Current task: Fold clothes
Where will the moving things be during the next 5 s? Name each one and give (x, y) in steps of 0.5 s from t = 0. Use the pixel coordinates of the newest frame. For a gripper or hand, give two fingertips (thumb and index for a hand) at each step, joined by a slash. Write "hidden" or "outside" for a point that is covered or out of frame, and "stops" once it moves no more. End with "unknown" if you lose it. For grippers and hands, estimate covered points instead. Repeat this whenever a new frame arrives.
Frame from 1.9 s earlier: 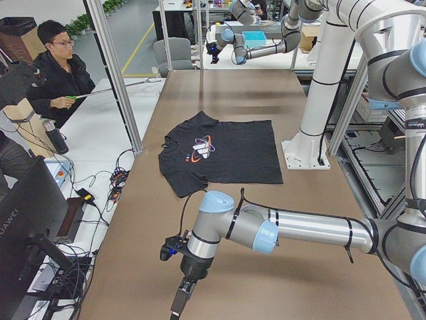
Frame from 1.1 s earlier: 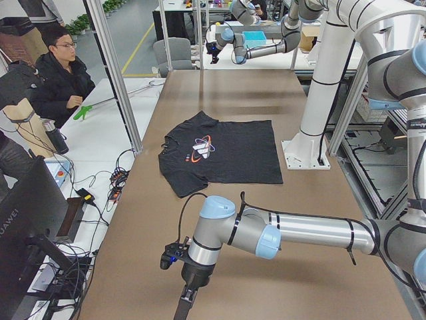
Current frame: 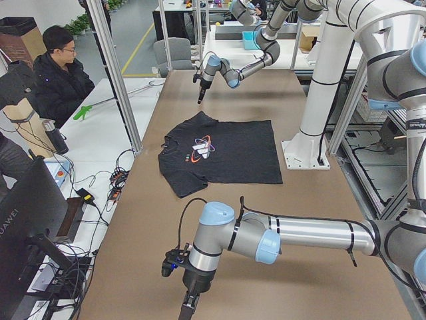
left gripper: (183, 319)/(186, 319) (183, 319)/(187, 319) (184, 319)/(187, 319) (183, 319)/(187, 319) (183, 319)/(186, 319) (182, 319)/(186, 319) (181, 315)/(184, 315) (178, 297)/(180, 296) (174, 279)/(176, 277) (172, 258)/(173, 255) (173, 228)/(173, 225)
right gripper: (198, 104)/(200, 102) (200, 109)/(201, 107) (200, 113)/(201, 111) (199, 114)/(200, 113) (198, 116)/(199, 115) (199, 120)/(200, 118) (199, 124)/(201, 123) (197, 127)/(199, 126) (196, 130)/(197, 129) stops
hand on the left: outside outside (82, 91)/(80, 95) (67, 76)/(64, 79) (52, 62)/(48, 64) (46, 57)/(42, 58) (45, 57)/(41, 58) (46, 58)/(42, 58) (48, 58)/(43, 58) (50, 67)/(46, 68) (53, 92)/(52, 95)

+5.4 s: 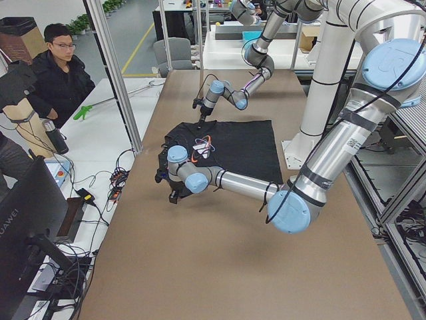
left gripper: (173, 203)/(174, 201) (174, 202)/(175, 199) (174, 200)/(176, 198) (176, 197)/(176, 194) (177, 190)/(178, 188) (183, 173)/(184, 171) (187, 168)/(188, 166) (191, 163)/(193, 161) (214, 161)/(216, 159) (242, 160)/(244, 158) (255, 161)/(258, 159)
right gripper: (198, 129)/(200, 127) (200, 130)/(201, 128) (201, 130)/(202, 128) (201, 130)/(202, 128) (201, 130)/(202, 128) (201, 130)/(203, 128) (202, 129)/(204, 127) (203, 129)/(205, 127) (218, 127)/(219, 125) (236, 125)/(238, 123) (249, 124)/(251, 122)
hand on the left: (55, 113)/(57, 117) (57, 114)/(57, 118) (59, 114)/(58, 119) (63, 114)/(63, 118) (67, 114)/(67, 118) (64, 116)/(64, 120) (61, 115)/(63, 119) (59, 113)/(61, 117) (61, 111)/(64, 115) (66, 110)/(69, 113) (68, 109)/(72, 112)

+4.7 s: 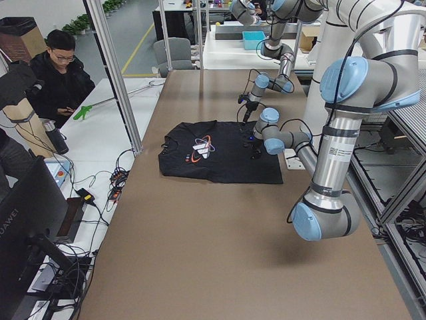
left gripper: (253, 159)/(256, 157) (256, 162)/(259, 161) (258, 165)/(262, 164) (261, 168)/(265, 167) (263, 169)/(267, 168) (272, 179)/(276, 177) (280, 185)/(285, 183) (282, 185)/(286, 184) (282, 183)/(284, 182) (270, 178)/(272, 177) (255, 172)/(257, 171)
right gripper: (243, 125)/(245, 123) (253, 123)/(255, 121) (263, 121)/(265, 120) (272, 120)/(274, 119) (271, 120)/(273, 119) (271, 121)/(273, 120) (271, 121)/(272, 120) (271, 121)/(272, 120) (271, 121)/(272, 119) (262, 118)/(263, 117) (250, 115)/(251, 114)

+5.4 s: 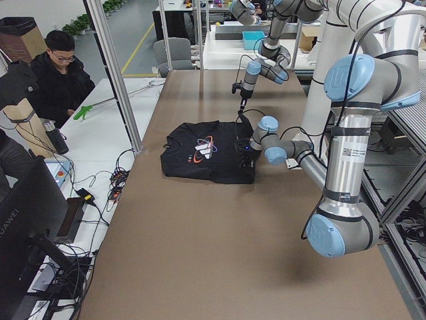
black printed T-shirt: (210, 151) (204, 149) (200, 149) (197, 149) (195, 150) (193, 151) (193, 151) (193, 151) (193, 151) (194, 151) (210, 148)
left gripper: (242, 167)/(244, 166) (225, 164)/(227, 164) (208, 163)/(210, 162) (192, 166)/(194, 166) (182, 174)/(184, 172) (173, 179)/(175, 177) (171, 176)/(174, 174) (169, 174)/(173, 171) (169, 173)/(172, 170) stops
right gripper: (240, 113)/(242, 111) (222, 104)/(223, 103) (206, 100)/(208, 99) (198, 107)/(199, 106) (193, 112)/(194, 111) (191, 117)/(193, 115) (203, 119)/(205, 117) (215, 120)/(217, 119) (219, 121)/(221, 120) (223, 122)/(224, 121) (245, 121)/(246, 120)

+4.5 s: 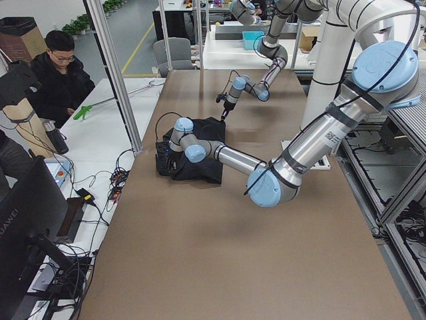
black printed T-shirt: (193, 151) (209, 149) (224, 146) (238, 143) (238, 143) (238, 143) (238, 143) (238, 143) (238, 143) (238, 143) (231, 148)
left gripper: (169, 173)/(172, 170) (170, 171)/(174, 169) (171, 170)/(177, 167) (175, 169)/(181, 166) (202, 172)/(208, 170) (218, 175)/(224, 172) (221, 177)/(227, 175) (224, 179)/(229, 177) (225, 179)/(229, 178) (225, 178)/(227, 177) (212, 180)/(214, 178)
right gripper: (221, 122)/(222, 121) (243, 122)/(244, 120) (264, 121)/(267, 120) (282, 121)/(285, 119) (272, 121)/(275, 120) (265, 121)/(268, 120) (262, 120)/(265, 120) (260, 120)/(263, 120) (258, 120)/(261, 120) stops

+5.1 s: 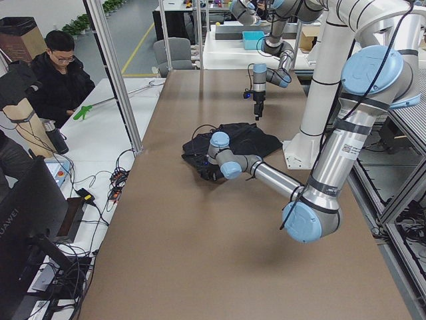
black printed T-shirt: (230, 149) (223, 150) (216, 151) (210, 151) (210, 151) (210, 151) (210, 151) (210, 151) (210, 151) (212, 151) (217, 148)
left gripper: (210, 180)/(212, 179) (194, 172)/(196, 171) (179, 164)/(181, 163) (164, 157)/(167, 156) (166, 160)/(169, 156) (169, 170)/(173, 167) (171, 178)/(176, 176) stops
right gripper: (256, 121)/(260, 118) (253, 121)/(257, 118) (250, 122)/(254, 119) (247, 123)/(251, 120) (246, 128)/(249, 125) (247, 136)/(251, 133) (248, 141)/(253, 139) (248, 142)/(252, 140) (248, 142)/(252, 140) (249, 141)/(252, 139) (252, 135)/(255, 134)

